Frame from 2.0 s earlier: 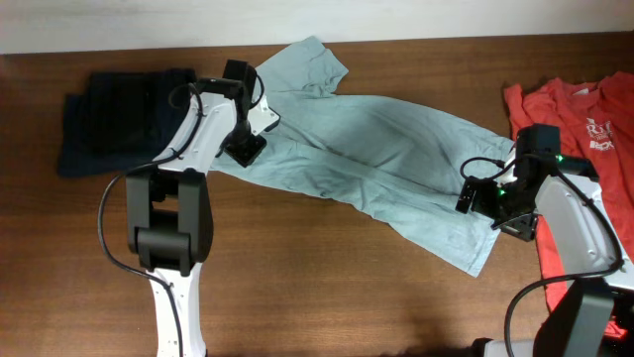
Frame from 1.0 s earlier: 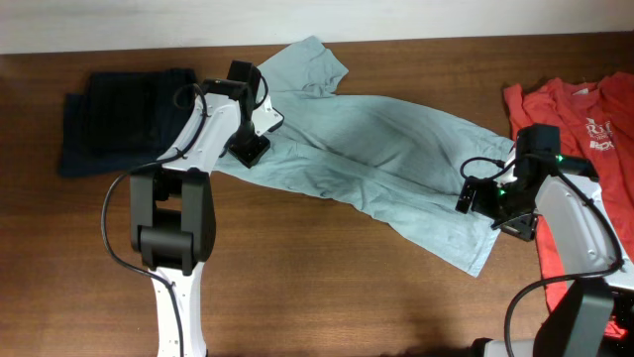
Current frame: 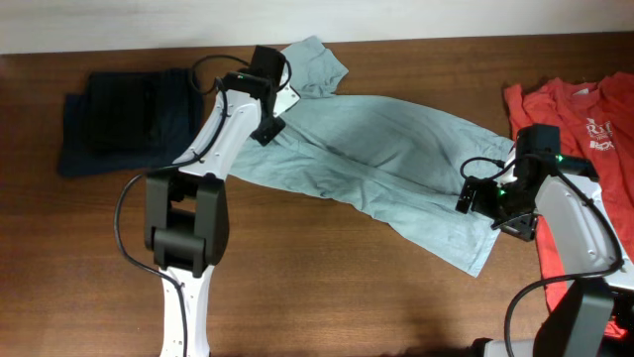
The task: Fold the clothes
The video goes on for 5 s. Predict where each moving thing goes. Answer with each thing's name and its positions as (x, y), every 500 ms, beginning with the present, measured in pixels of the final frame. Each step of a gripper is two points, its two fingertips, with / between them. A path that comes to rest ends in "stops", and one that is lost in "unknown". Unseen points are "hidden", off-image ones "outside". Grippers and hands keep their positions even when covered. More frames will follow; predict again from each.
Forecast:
robot's left gripper: (255, 125)/(256, 126) (257, 106)/(265, 113) (243, 103)/(260, 109) (206, 128)/(206, 128) (186, 131)/(230, 125) stops
robot's right gripper: (458, 208)/(501, 228) (458, 208)/(501, 228) (458, 208)/(501, 228) (459, 208)/(502, 228) (451, 192)/(491, 213) (404, 171)/(405, 171) (323, 159)/(323, 159) (314, 169)/(314, 169) (328, 163)/(328, 163) (344, 153)/(344, 153) (357, 134)/(357, 134)

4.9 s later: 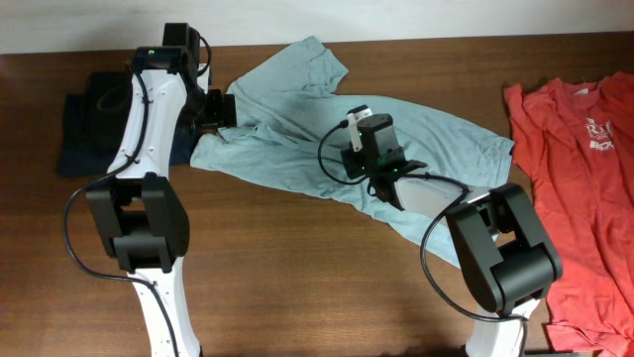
robot's right gripper: (354, 142)/(354, 142) (333, 137)/(333, 137) (315, 156)/(315, 155) (305, 159)/(305, 159) (306, 159)/(306, 159) (319, 152)/(319, 152) (350, 127)/(351, 126) (402, 154)/(402, 154) (480, 218)/(484, 220) (483, 247)/(506, 266) (475, 266)/(484, 274)

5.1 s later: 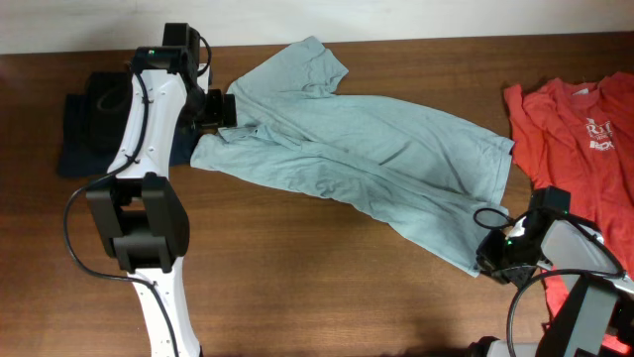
light teal t-shirt: (365, 154) (365, 154) (367, 155) (370, 156) (376, 158) (376, 158) (376, 158) (376, 158) (372, 160) (364, 164) (354, 171)
robot's left gripper: (186, 131)/(231, 125) (186, 131)/(231, 125) (186, 131)/(231, 125) (186, 131)/(231, 125) (186, 131)/(231, 125) (186, 131)/(231, 125) (187, 127)/(231, 121) (186, 159)/(230, 156) (199, 173)/(232, 172) (210, 198)/(210, 198) (189, 216)/(194, 215)
robot's right gripper: (477, 266)/(482, 271) (478, 254)/(492, 266) (477, 242)/(489, 252) (493, 252)/(494, 252) (508, 234)/(520, 242) (513, 196)/(552, 220) (516, 183)/(560, 209) stops

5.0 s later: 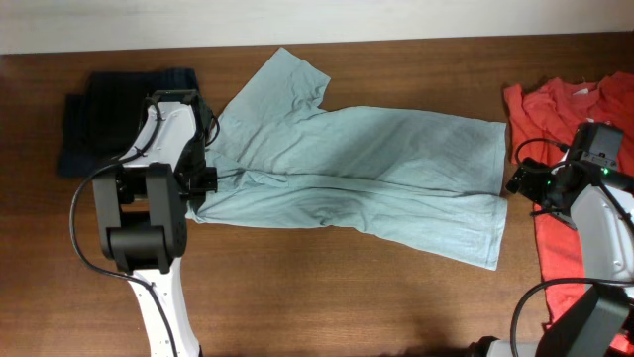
robot's left gripper: (190, 216)/(194, 216) (166, 211)/(207, 210) (213, 181)/(213, 181) (236, 184)/(236, 184) (245, 195)/(245, 195) (244, 183)/(244, 183) (238, 182)/(247, 182) (230, 176)/(247, 177) (237, 160)/(248, 161) (239, 118)/(242, 118) (175, 84)/(222, 75)
robot's right gripper: (516, 183)/(560, 209) (516, 183)/(560, 209) (516, 183)/(560, 209) (516, 183)/(559, 209) (516, 183)/(559, 209) (516, 183)/(559, 209) (516, 183)/(559, 209) (516, 183)/(559, 209) (516, 183)/(559, 209) (516, 183)/(559, 209) (506, 161)/(544, 184)

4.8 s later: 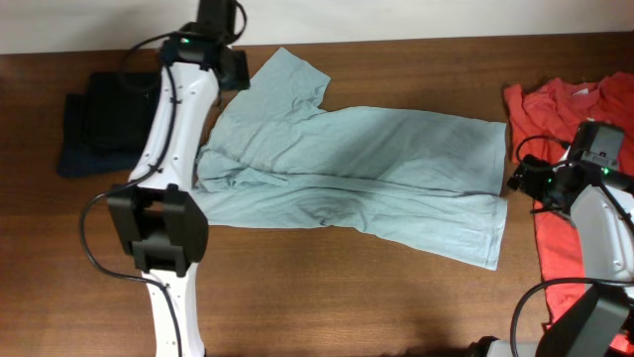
robot's left gripper: (205, 81)/(236, 77) (142, 89)/(189, 76) stops
robot's right gripper: (518, 177)/(561, 203) (417, 151)/(440, 150) (312, 167)/(312, 167) (305, 186)/(305, 186) (304, 196)/(304, 195) (309, 184)/(310, 184) (303, 165)/(304, 165) (288, 191)/(288, 191) (287, 193)/(287, 193) (288, 193)/(288, 193) (293, 164)/(293, 164)

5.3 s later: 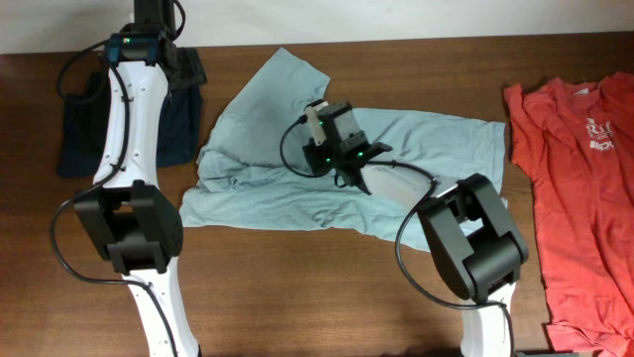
robot's right gripper: (313, 143)/(313, 143) (315, 170)/(315, 170) (316, 190)/(316, 190) (323, 172)/(323, 172) (365, 149)/(366, 149) (454, 102)/(470, 105) (496, 96)/(515, 103) (491, 118)/(509, 126) (488, 120)/(508, 128) (482, 122)/(501, 130) (491, 126)/(491, 126)

